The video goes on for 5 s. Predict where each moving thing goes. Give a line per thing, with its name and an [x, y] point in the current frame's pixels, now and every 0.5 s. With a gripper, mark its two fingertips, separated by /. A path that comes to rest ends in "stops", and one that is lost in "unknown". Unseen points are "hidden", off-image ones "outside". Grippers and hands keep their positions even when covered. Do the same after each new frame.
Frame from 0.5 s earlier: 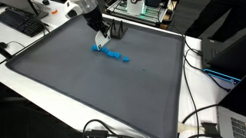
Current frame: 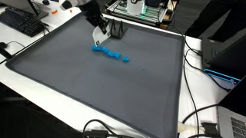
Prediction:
white dough cutter: [101, 35] [106, 27] [111, 20] [114, 22] [114, 25] [114, 27] [114, 28] [114, 28] stops
gripper: [104, 33]/[104, 33] [108, 24]/[109, 24] [116, 20]/[116, 20] [118, 23]/[118, 23] [118, 27]/[118, 27] [116, 28]/[116, 29] [116, 29]/[116, 30] [117, 30]/[117, 30] [117, 30]/[117, 31] [118, 30]/[117, 31] [116, 26]/[114, 31]

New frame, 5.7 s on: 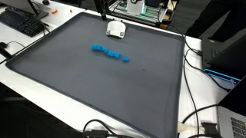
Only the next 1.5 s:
gripper: [107, 13]/[105, 20] [101, 1]/[105, 7] outside/[109, 2] [101, 1]/[117, 5]

